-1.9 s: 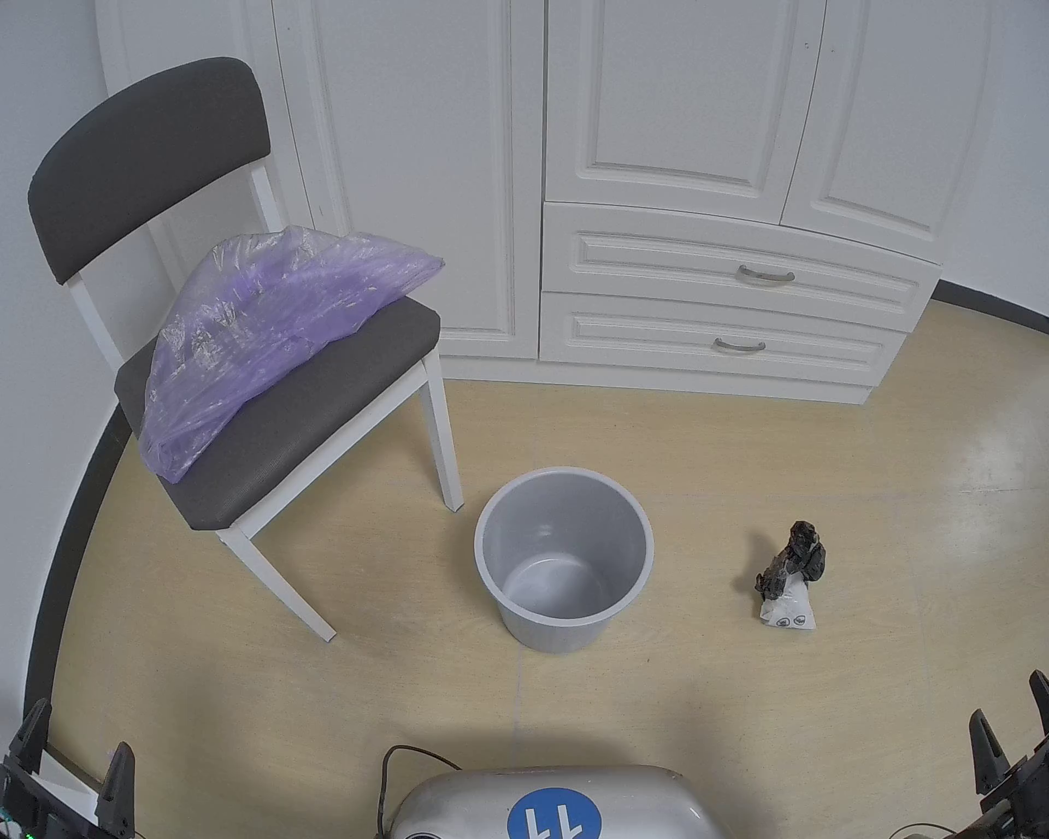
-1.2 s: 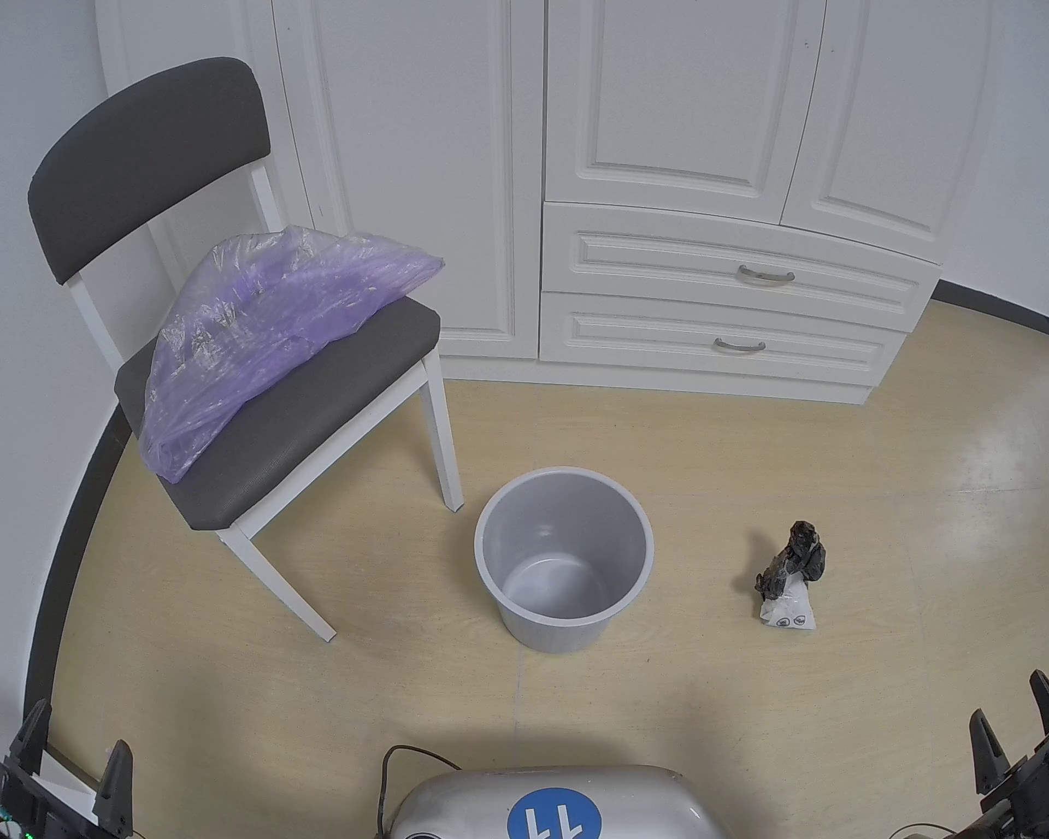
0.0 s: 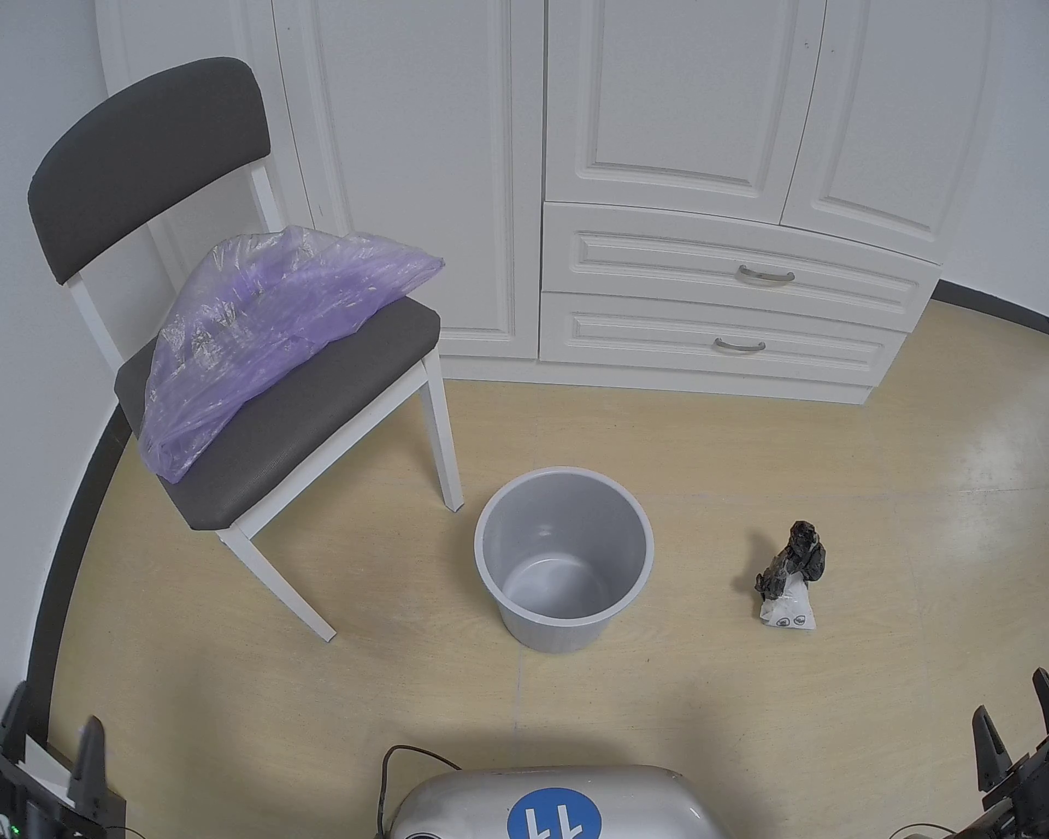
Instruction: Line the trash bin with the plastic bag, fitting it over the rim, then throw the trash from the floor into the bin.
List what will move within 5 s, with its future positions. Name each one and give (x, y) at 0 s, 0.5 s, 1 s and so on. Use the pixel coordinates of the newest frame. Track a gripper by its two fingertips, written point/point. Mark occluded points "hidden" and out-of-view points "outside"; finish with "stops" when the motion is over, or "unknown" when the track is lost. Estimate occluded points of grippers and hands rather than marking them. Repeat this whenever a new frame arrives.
robot's left gripper: (30, 687)/(96, 720) (11, 672)/(76, 703) (15, 671)/(84, 713) (11, 608)/(84, 648) (14, 540)/(93, 569) (44, 467)/(125, 505) (73, 441)/(150, 479) (95, 430)/(170, 464) (99, 422)/(170, 454) (100, 412)/(170, 437) (98, 409)/(166, 434)
robot's right gripper: (980, 710)/(1035, 674) (983, 707)/(1038, 670) (1041, 645)/outside (1009, 589)/outside (964, 469)/(1016, 452) (930, 496)/(986, 468) (928, 505)/(984, 474) (929, 504)/(985, 474) (935, 498)/(991, 469) stops

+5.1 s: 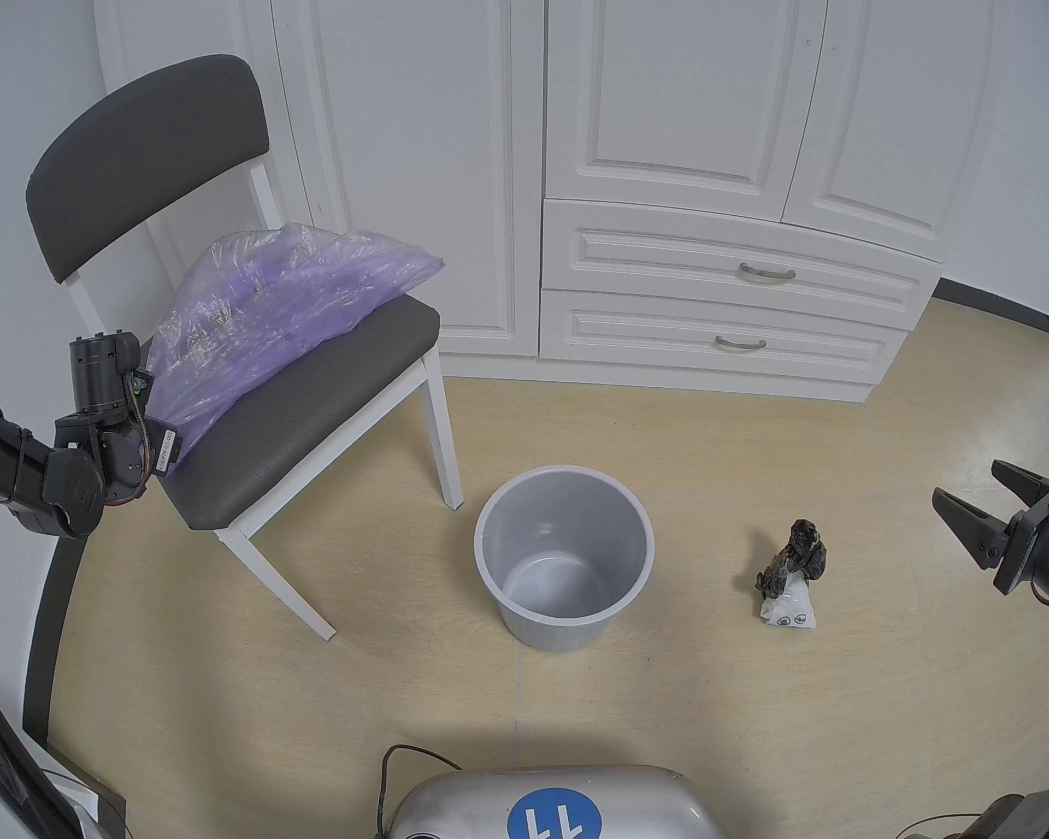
purple plastic bag: (267, 321) (264, 313) (254, 326) (250, 338) (255, 342) (263, 345) (277, 356) (291, 368) (305, 410) (310, 485) (313, 570)
robot's left gripper: (99, 410)/(163, 433) (118, 409)/(122, 410) (108, 424)/(112, 425) (104, 414)/(109, 414) (128, 381)/(133, 381) (142, 353)/(147, 354) (169, 336)/(174, 337) (187, 325)/(192, 326) (192, 331)/(197, 334) (194, 358)/(199, 362) (207, 392)/(212, 398)
robot's right gripper: (938, 495)/(994, 468) (939, 493)/(995, 466) (940, 505)/(998, 469) (947, 504)/(1005, 464) (932, 466)/(998, 437) (844, 484)/(924, 447) (791, 486)/(880, 448) (708, 495)/(808, 464) (680, 538)/(780, 500) (693, 571)/(789, 525) (685, 592)/(775, 557)

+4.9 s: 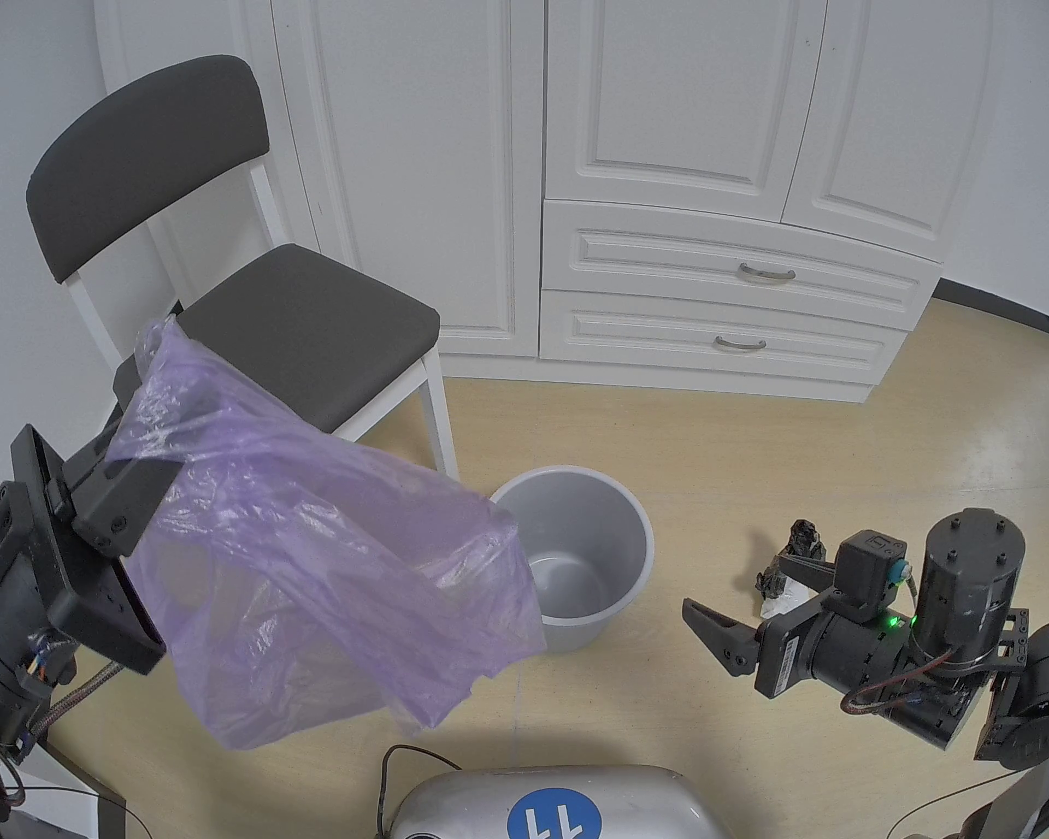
purple plastic bag: (310, 564) (326, 595) (326, 619) (303, 632) (280, 644) (273, 657) (275, 670) (275, 684) (274, 703) stops
robot's left gripper: (202, 383)/(207, 389) (211, 429)/(216, 437) (150, 479)/(150, 491) (81, 457)/(78, 471) outside outside outside outside outside outside outside
robot's right gripper: (691, 604)/(782, 562) (673, 590)/(761, 561) (656, 597)/(742, 576) (649, 601)/(735, 581) (611, 647)/(695, 623) (597, 662)/(681, 635) (581, 658)/(661, 630) (567, 666)/(637, 628) (563, 724)/(628, 679) (566, 723)/(632, 673) (564, 733)/(629, 678)

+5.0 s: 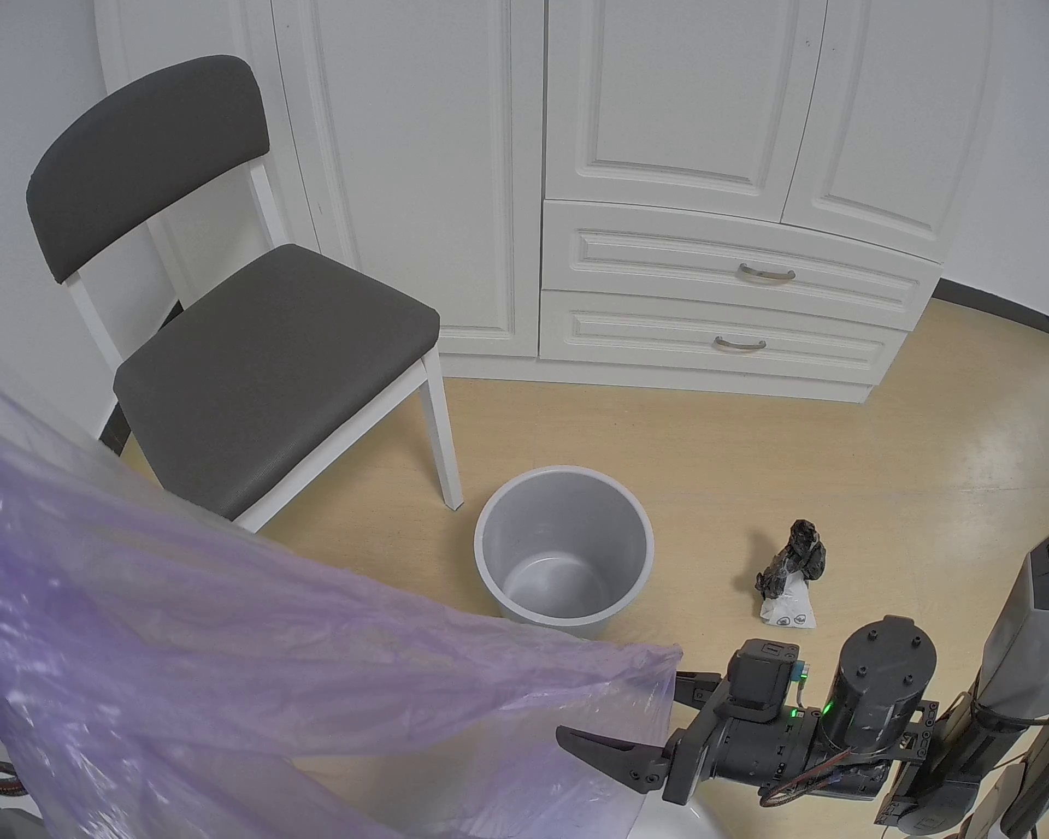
purple plastic bag: (269, 706) (268, 710) (267, 714) (309, 685) (352, 656) (428, 614) (526, 571) (584, 533) (601, 516) stops
robot's left gripper: outside outside outside outside (64, 577)/(57, 596) (244, 600)/(243, 616) (345, 515)/(348, 522) (377, 496)/(382, 499) (362, 480)/(367, 482) (354, 477)/(360, 479) (340, 458)/(345, 460)
robot's right gripper: (564, 733)/(629, 678) (559, 745)/(624, 686) (551, 753)/(614, 696) (588, 715)/(591, 712) (630, 635)/(634, 632) (702, 527)/(707, 525) (749, 477)/(754, 476) (802, 434)/(806, 433) (840, 415)/(844, 414) (853, 463)/(858, 460) (882, 477)/(887, 474)

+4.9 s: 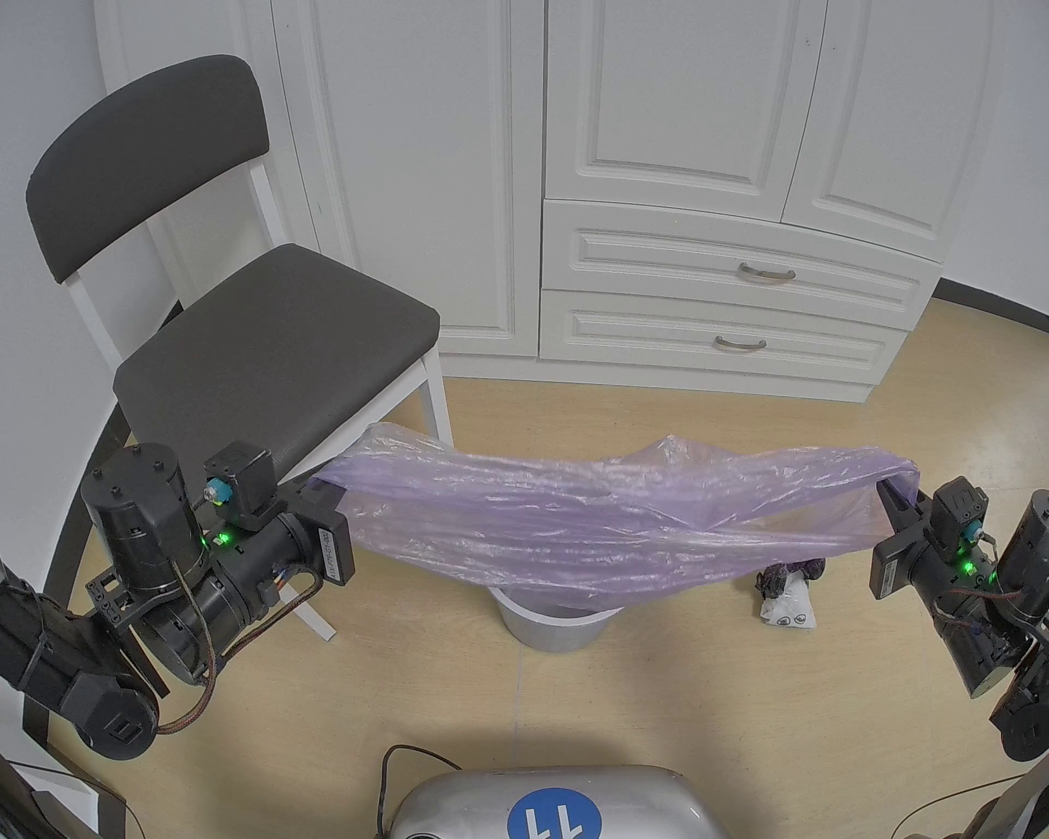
purple plastic bag: (601, 515) (601, 515) (599, 518) (597, 523) (597, 526) (601, 528) (611, 542) (620, 556) (613, 556) (605, 499) (600, 468)
robot's left gripper: (342, 463)/(348, 465) (333, 451)/(338, 452) (319, 452)/(325, 454) (313, 456)/(318, 457) (304, 455)/(310, 456) (325, 453)/(330, 455) (377, 441)/(382, 442) (436, 457)/(442, 459) (414, 452)/(419, 454) (318, 415)/(323, 416) (314, 410)/(319, 411)
robot's right gripper: (881, 479)/(886, 476) (884, 479)/(889, 477) (884, 499)/(889, 496) (892, 511)/(896, 509) (897, 522)/(901, 519) (890, 518)/(894, 515) (870, 516)/(874, 513) (828, 519)/(833, 517) (833, 515)/(838, 513) (881, 480)/(886, 478) (882, 463)/(886, 462)

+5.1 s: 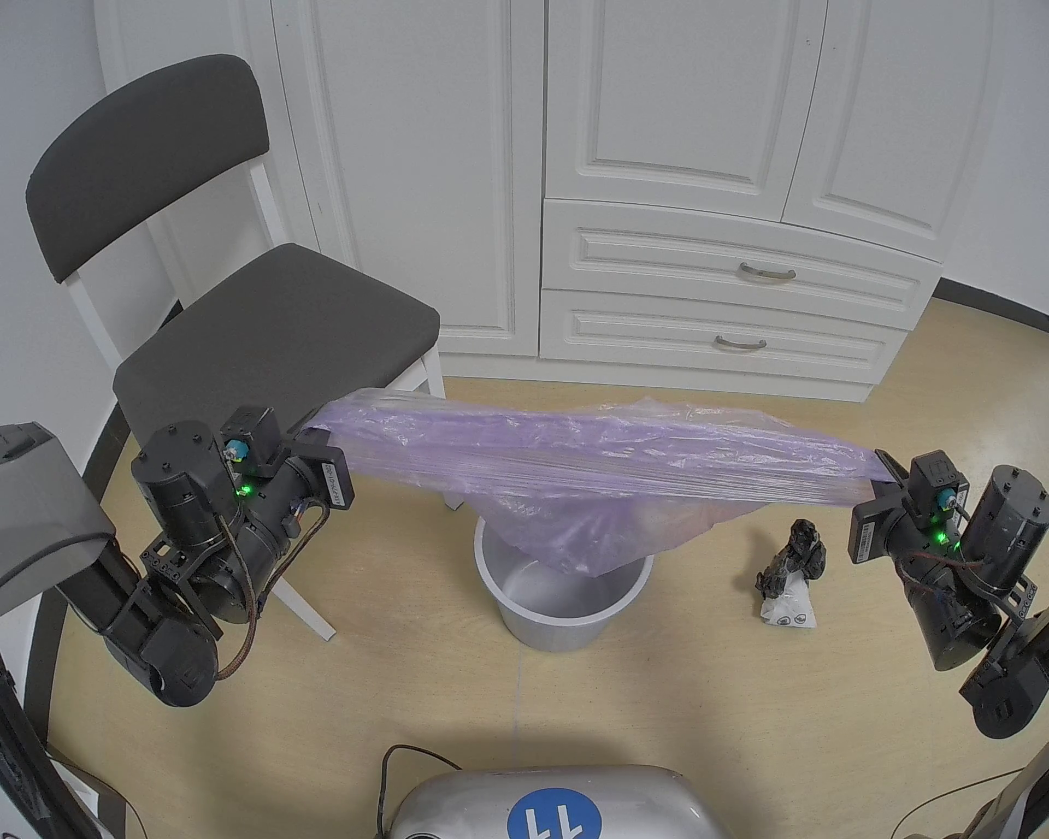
purple plastic bag: (600, 469) (594, 443) (598, 464) (612, 544) (601, 567) (598, 555) (594, 549) (592, 549) (594, 548) (595, 548) (590, 556)
robot's left gripper: (313, 410)/(318, 410) (312, 387)/(317, 386) (330, 409)/(335, 409) (417, 471)/(422, 472) (471, 463)/(477, 463) (498, 443)/(504, 443) (507, 449)/(512, 448) (513, 468)/(518, 467) (506, 473)/(511, 473) (511, 467)/(516, 466) (512, 480)/(517, 479)
robot's right gripper: (880, 457)/(884, 456) (876, 414)/(880, 414) (861, 453)/(866, 452) (811, 483)/(816, 481) (758, 524)/(763, 521) (742, 503)/(746, 501) (723, 498)/(728, 496) (706, 500)/(710, 499) (704, 505)/(708, 504) (723, 479)/(727, 479) (708, 520)/(712, 521)

